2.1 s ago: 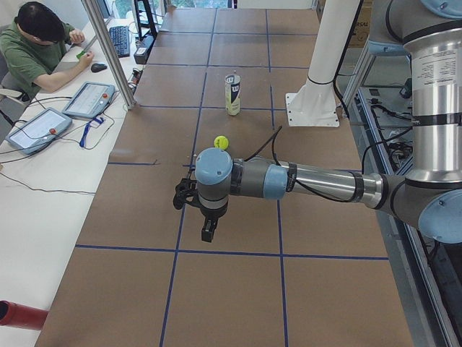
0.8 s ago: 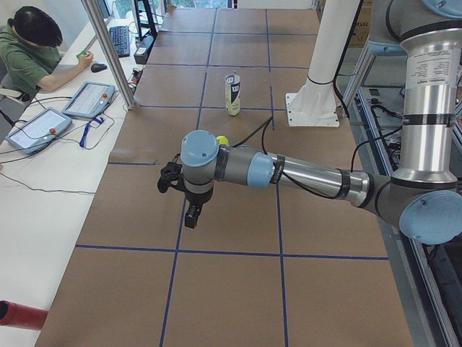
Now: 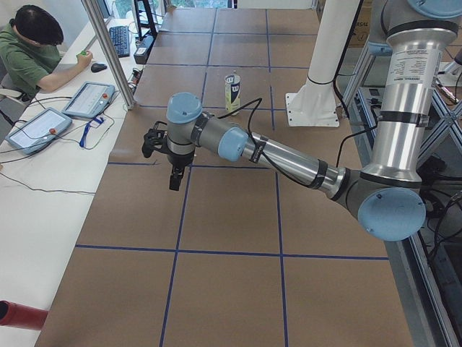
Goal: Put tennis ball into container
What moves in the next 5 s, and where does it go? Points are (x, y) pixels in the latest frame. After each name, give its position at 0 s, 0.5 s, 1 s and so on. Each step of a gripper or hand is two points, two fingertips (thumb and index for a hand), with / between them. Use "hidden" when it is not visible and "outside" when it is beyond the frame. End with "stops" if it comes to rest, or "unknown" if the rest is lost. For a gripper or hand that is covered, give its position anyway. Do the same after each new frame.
robot's left gripper: (176, 192)/(182, 170) (184, 160)/(187, 140) (198, 144)/(198, 127) (210, 142)/(210, 127) (218, 145)/(217, 130) (223, 148)/(222, 134) (226, 150)/(226, 136) (223, 150)/(223, 137) stops

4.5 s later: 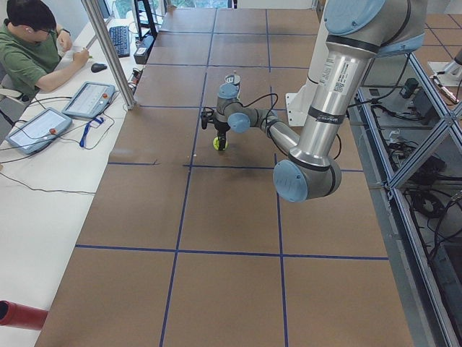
yellow tennis ball: (220, 143) (220, 143) (220, 142) (218, 132) (215, 122) (221, 101) (225, 82) (226, 74) (228, 70) (231, 77) (232, 82)
human hand on the left: (62, 46)/(64, 51) (68, 45)/(72, 49) (74, 44)/(79, 48) stops
robot's left gripper: (221, 150)/(220, 137) (220, 152)/(220, 138) (221, 151)/(220, 139) (218, 144)/(217, 134) (216, 126)/(215, 116) (222, 103)/(220, 93) (228, 90)/(225, 81) (228, 79)/(224, 71) (231, 77)/(228, 70) stops

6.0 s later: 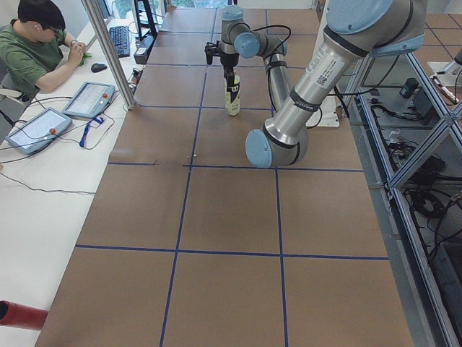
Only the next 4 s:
robot's left gripper: (231, 91)/(228, 78) (206, 122)/(209, 108) (175, 172)/(185, 155) (186, 240)/(196, 217) (198, 262)/(205, 236) (204, 257)/(210, 230) (202, 251)/(208, 225) stops

